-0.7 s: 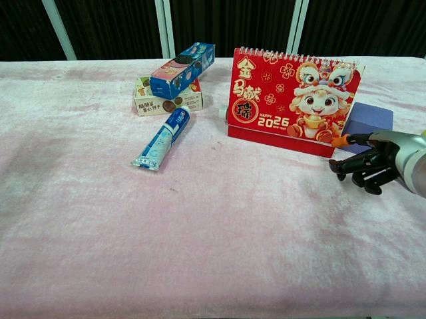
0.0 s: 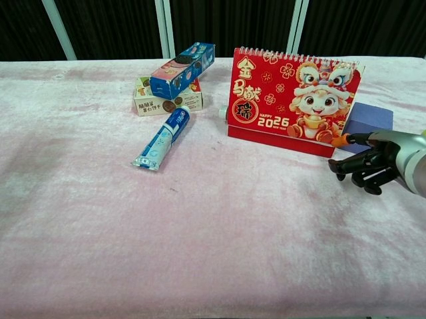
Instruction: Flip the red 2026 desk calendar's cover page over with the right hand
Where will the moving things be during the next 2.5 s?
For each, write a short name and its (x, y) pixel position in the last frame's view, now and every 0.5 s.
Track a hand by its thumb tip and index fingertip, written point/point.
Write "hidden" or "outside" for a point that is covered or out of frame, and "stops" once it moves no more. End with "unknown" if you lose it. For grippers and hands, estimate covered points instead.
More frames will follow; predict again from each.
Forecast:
red 2026 desk calendar: (292, 100) (292, 100) (289, 99) (287, 91) (294, 78) (293, 96)
right robot hand: (331, 144)/(329, 161) (331, 143)/(328, 161) (317, 139)/(314, 157) (294, 107)/(295, 124) (290, 24)/(298, 36) outside

